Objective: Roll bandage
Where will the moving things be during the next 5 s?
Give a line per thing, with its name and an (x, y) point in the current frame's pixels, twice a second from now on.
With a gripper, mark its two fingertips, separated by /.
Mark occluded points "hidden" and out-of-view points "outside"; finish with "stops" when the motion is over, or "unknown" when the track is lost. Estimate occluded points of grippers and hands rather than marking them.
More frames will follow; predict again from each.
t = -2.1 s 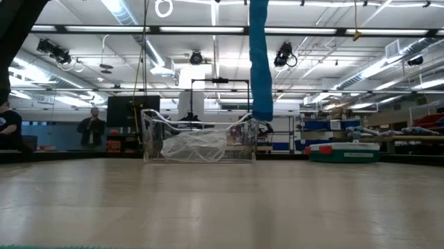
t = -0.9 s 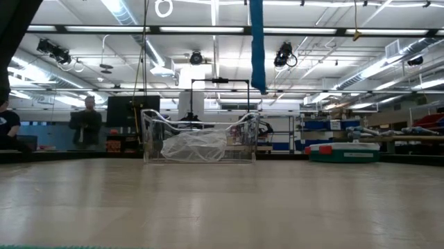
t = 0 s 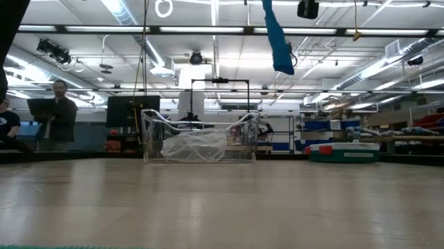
blue bandage: (277, 39) (270, 38) (263, 38) (260, 37) (262, 24) (260, 11) (257, 4) hidden hidden hidden (267, 10)
robot's right gripper: outside outside outside outside outside outside outside outside outside (272, 5)/(272, 5) (266, 13)/(266, 13)

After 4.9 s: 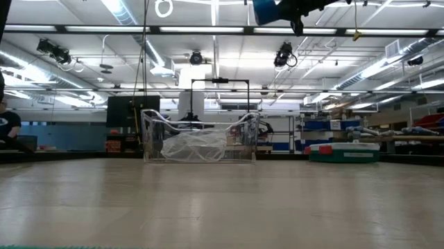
robot's right gripper: (266, 16)/(266, 16) (269, 10)/(269, 10) (270, 2)/(270, 2) outside outside outside outside outside outside outside outside

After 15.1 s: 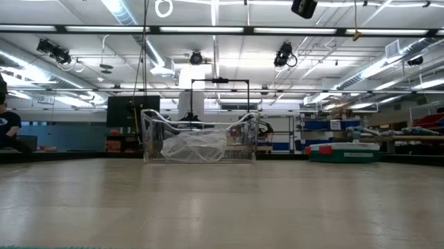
blue bandage: hidden (265, 3) (267, 12) (266, 15) (266, 8) hidden hidden hidden hidden hidden hidden
robot's right gripper: outside outside (268, 18)/(268, 18) (266, 27)/(266, 27) (265, 11)/(265, 11) outside outside outside outside outside outside

